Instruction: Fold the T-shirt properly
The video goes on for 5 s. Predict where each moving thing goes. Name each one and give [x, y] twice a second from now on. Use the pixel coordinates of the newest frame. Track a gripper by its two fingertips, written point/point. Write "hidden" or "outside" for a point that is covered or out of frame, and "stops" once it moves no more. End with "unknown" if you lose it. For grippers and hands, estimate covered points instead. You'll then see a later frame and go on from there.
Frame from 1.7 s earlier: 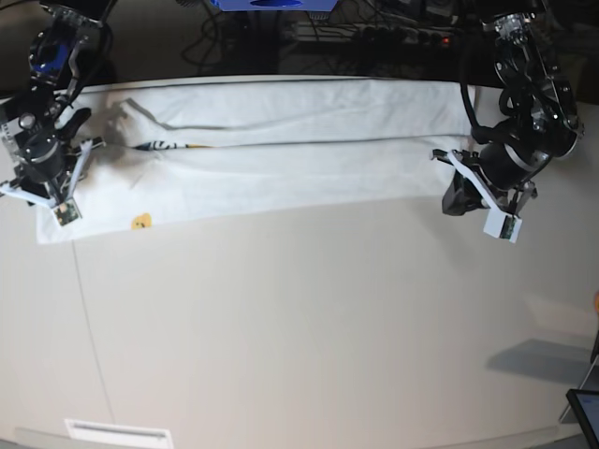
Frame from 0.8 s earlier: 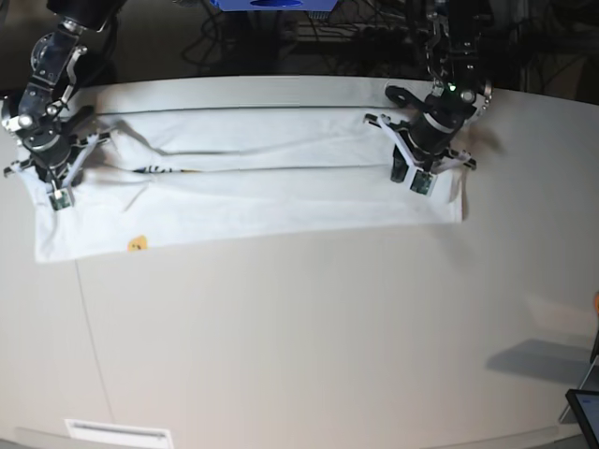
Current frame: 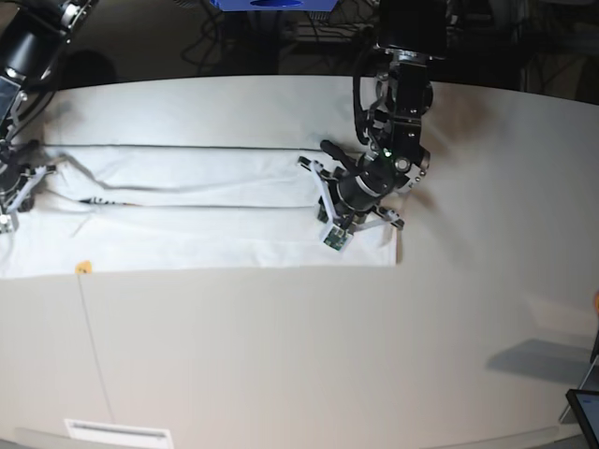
white T-shirt: [192, 210] [189, 210] [186, 210] [186, 210] [186, 210] [186, 210] [186, 210] [186, 210] [176, 211] [164, 212] [139, 212]
robot's left gripper: [324, 211]/[324, 210] [318, 213]/[318, 213] [450, 213]/[429, 207] [477, 214]/[457, 208] [427, 215]/[409, 211] [411, 208]/[396, 209] [395, 214]/[378, 213] [373, 220]/[356, 220] [368, 214]/[365, 214] [302, 234]/[299, 233] [207, 234]/[204, 233]

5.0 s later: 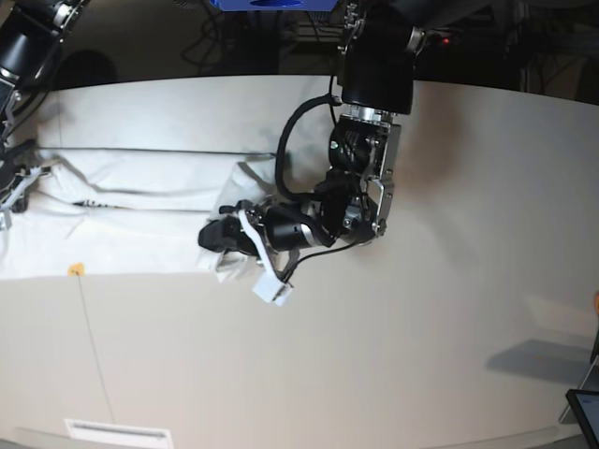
white T-shirt: [139, 212] [135, 212] [132, 212] [129, 212] [124, 212] [119, 212] [119, 212] [119, 212] [119, 211] [131, 201] [176, 202]
robot's left gripper: [207, 234]/[204, 233] [179, 230]/[176, 229] [178, 246]/[175, 245] [175, 242]/[172, 240] [143, 242]/[136, 235] [117, 274]/[100, 246] [192, 238]/[191, 238] [157, 201]/[157, 201] [198, 199]/[198, 199] [232, 197]/[231, 197] [297, 192]/[297, 192]
robot's right gripper: [30, 200]/[29, 200] [30, 200]/[29, 200] [30, 200]/[29, 200] [30, 200]/[29, 200] [30, 200]/[29, 200] [31, 200]/[31, 200] [31, 200]/[31, 200] [31, 200]/[31, 200] [32, 199]/[31, 199] [37, 188]/[23, 194] [4, 208]/outside

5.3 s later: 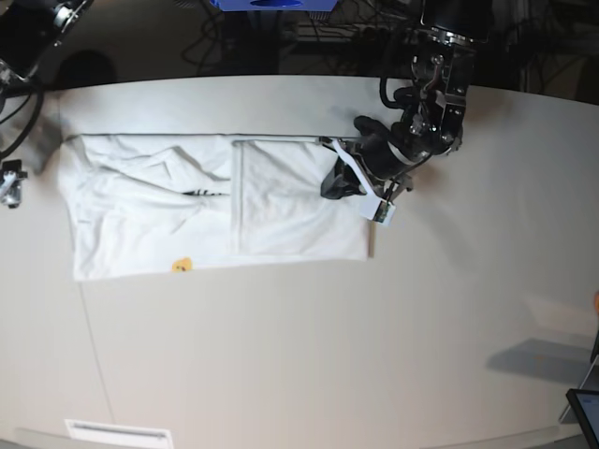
white T-shirt: [214, 201] [221, 201] [222, 201] [226, 201] [227, 202] [229, 202] [231, 197] [213, 192] [200, 191] [195, 196] [192, 202]
robot's left gripper: [327, 182]/[327, 182] [337, 181]/[336, 180] [337, 181]/[337, 181] [339, 184]/[339, 184] [341, 187]/[340, 187] [340, 188]/[340, 188] [342, 192]/[342, 192] [398, 207]/[397, 207] [367, 198]/[367, 198] [340, 198]/[340, 198] [302, 197]/[302, 197]
robot's right gripper: [17, 204]/outside [54, 202]/[28, 196] [54, 201]/[33, 193] [90, 201]/[66, 196] [113, 207]/[91, 201] [134, 200]/[112, 196] [138, 187]/[129, 186] [128, 180]/[126, 180] [99, 183]/[97, 182] [84, 211]/[82, 210] [111, 225]/[107, 224]

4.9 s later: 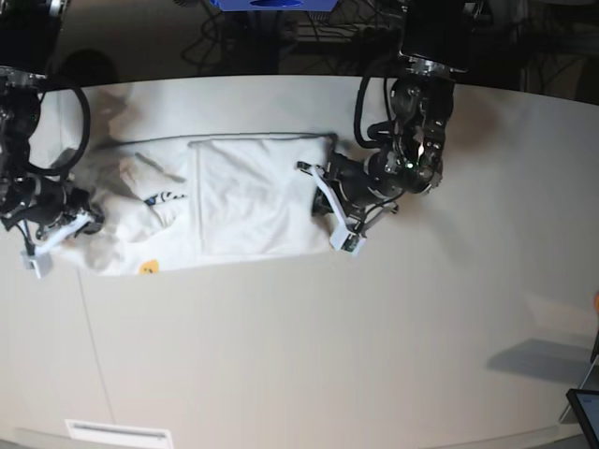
white T-shirt: [193, 201] [189, 206] [199, 213] [203, 212] [213, 211] [220, 210] stops
robot's left gripper: [309, 197]/[309, 197] [300, 206]/[300, 206] [277, 209]/[277, 209] [283, 210]/[282, 210] [355, 217]/[355, 217] [420, 198]/[419, 198] [421, 194]/[421, 194] [450, 179]/[450, 179] [461, 178]/[461, 178] [458, 177]/[458, 177] [390, 179]/[390, 179]
robot's right gripper: [106, 223]/[103, 222] [129, 219]/[124, 220] [171, 225]/[166, 226] [197, 215]/[192, 216] [223, 215]/[218, 217] [243, 217]/[229, 221] [298, 211]/[266, 221] [222, 192]/[220, 192] [269, 156]/[268, 156] [300, 143]/[300, 144] [198, 210]/[197, 210]

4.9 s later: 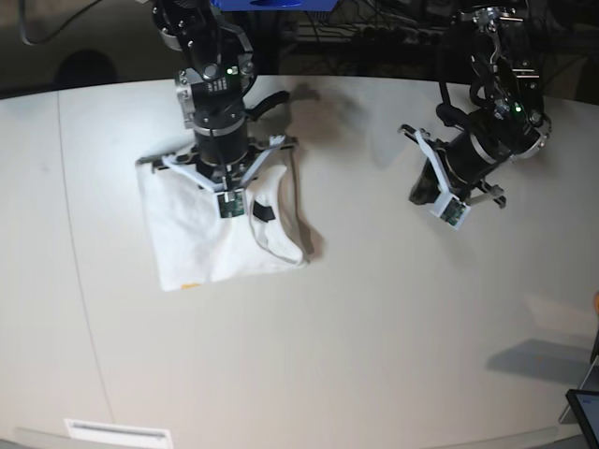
white T-shirt: [222, 210] [223, 207] [223, 207] [219, 229] [215, 250] [192, 256] [191, 264] [193, 267] [193, 267] [193, 267] [172, 265]
robot's left gripper: [414, 189]/[414, 189] [238, 162]/[238, 162] [230, 176]/[230, 176] [274, 205]/[273, 205] [281, 269]/[281, 269] [228, 287]/[228, 286] [232, 356]/[232, 356] [240, 322]/[240, 322] [321, 259]/[321, 259] [436, 196]/[436, 196] [441, 198]/[440, 198]
robot's right gripper: [242, 196]/[241, 196] [115, 198]/[114, 197] [54, 194]/[54, 194] [54, 193]/[54, 193] [54, 186]/[53, 185] [54, 186]/[54, 186] [101, 199]/[100, 199] [115, 226]/[115, 226] [123, 252]/[122, 252] [149, 260]/[149, 260] [135, 252]/[134, 253]

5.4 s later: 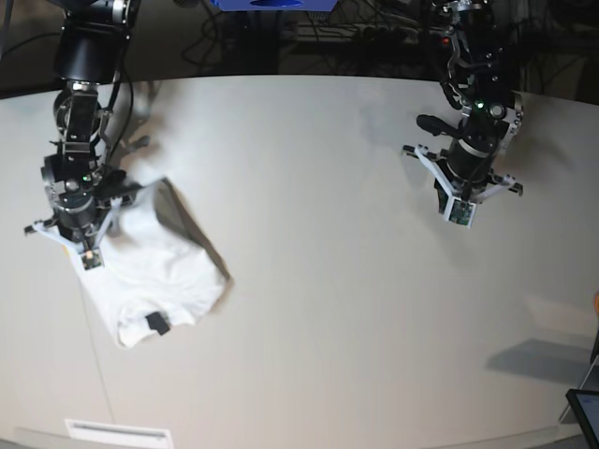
white T-shirt: [143, 262] [122, 242] [124, 242] [124, 242] [124, 242] [123, 241] [122, 239] stops
robot's left gripper: [441, 202]/[441, 202] [408, 209]/[408, 209] [225, 269]/[225, 269] [161, 252]/[161, 252] [145, 249]/[145, 249] [158, 209]/[158, 209] [219, 294]/[219, 294] [179, 306]/[179, 305] [192, 272]/[192, 272] [189, 281]/[188, 281] [203, 339]/[203, 339]
robot's right gripper: [91, 239]/[90, 239] [88, 197]/[88, 197] [84, 199]/[84, 199] [85, 199]/[84, 199] [85, 199]/[84, 199] [85, 199]/[84, 199] [77, 214]/[77, 214] [111, 224]/[111, 224] [148, 201]/[147, 201] [152, 171]/[152, 171] [110, 255]/[109, 255]

